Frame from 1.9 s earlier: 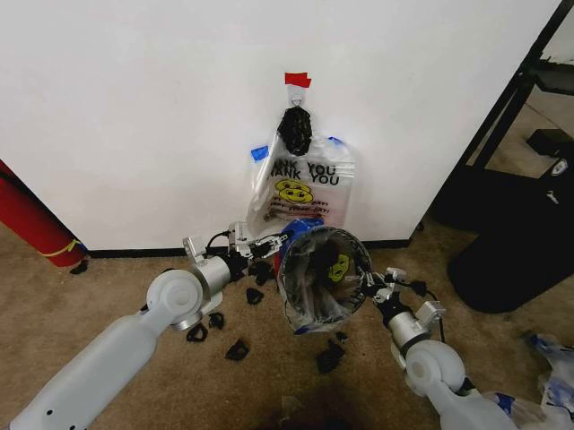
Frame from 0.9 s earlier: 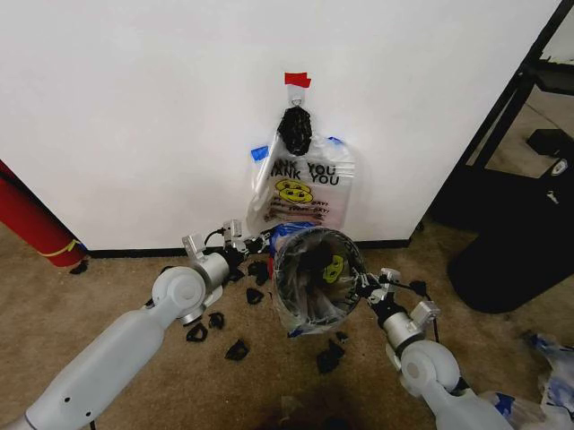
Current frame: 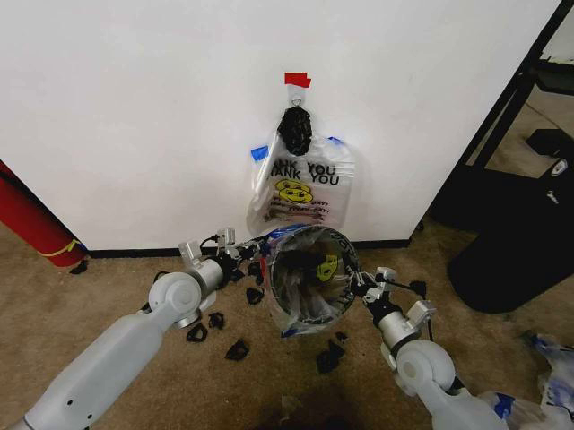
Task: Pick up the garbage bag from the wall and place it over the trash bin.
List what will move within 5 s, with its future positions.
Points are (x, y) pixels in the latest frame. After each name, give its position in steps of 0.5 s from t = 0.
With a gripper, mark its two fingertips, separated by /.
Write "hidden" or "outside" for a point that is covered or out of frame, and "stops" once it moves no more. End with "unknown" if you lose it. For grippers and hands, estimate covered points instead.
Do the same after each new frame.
clear plastic bag with smiley print: (310, 279) (313, 279) (316, 281) (313, 290) (300, 307) (293, 314) stops
small round trash bin: (310, 277) (313, 277) (316, 279) (312, 287) (301, 302) (294, 308) stops
robot's left gripper: (261, 238)/(266, 236) (238, 235)/(258, 233) (204, 215)/(238, 215) (120, 253)/(163, 244) (124, 257)/(170, 249) (123, 263)/(166, 252) (127, 265)/(170, 255) (133, 264)/(176, 255) (133, 265)/(177, 256) (138, 267)/(181, 258) (228, 248)/(267, 262)
robot's right gripper: (344, 259)/(344, 259) (347, 260)/(347, 260) (366, 268)/(366, 268) (346, 283)/(346, 283) (338, 300)/(338, 299) (339, 306)/(326, 297) (346, 311)/(322, 296) (345, 310)/(320, 297) (343, 307)/(316, 300) (338, 302)/(311, 302) (341, 306)/(315, 301)

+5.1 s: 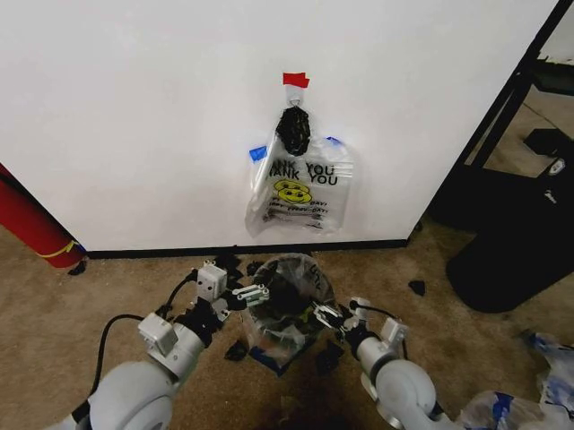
robot's left gripper: (236, 248)/(274, 264) (277, 270)/(308, 288) (289, 264)/(315, 285) (291, 268)/(316, 288) (306, 270)/(330, 292) (312, 267)/(336, 289) (297, 251)/(322, 273) (295, 261)/(317, 284) (304, 266)/(326, 290) (314, 265)/(336, 289) (306, 256)/(329, 279)

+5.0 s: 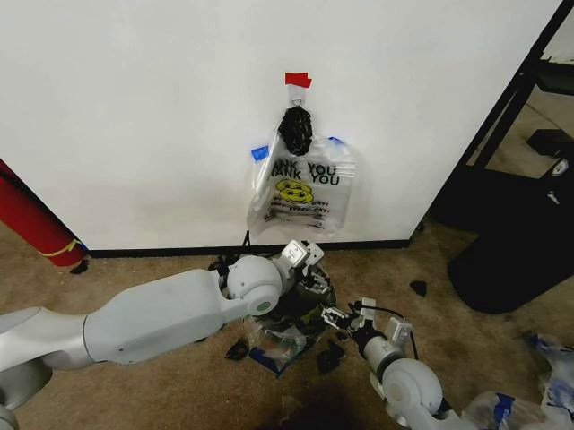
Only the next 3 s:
robot's left gripper: (306, 256)/(329, 279) (303, 263)/(325, 286) (310, 266)/(331, 289) (314, 266)/(336, 289) (310, 250)/(336, 273) (268, 203)/(302, 207) (125, 247)/(169, 240)
robot's right gripper: (346, 305)/(319, 300) (346, 305)/(319, 300) (345, 305)/(318, 301) (346, 300)/(318, 299) (349, 301)/(320, 301) (385, 282)/(353, 278) (447, 268)/(406, 265)

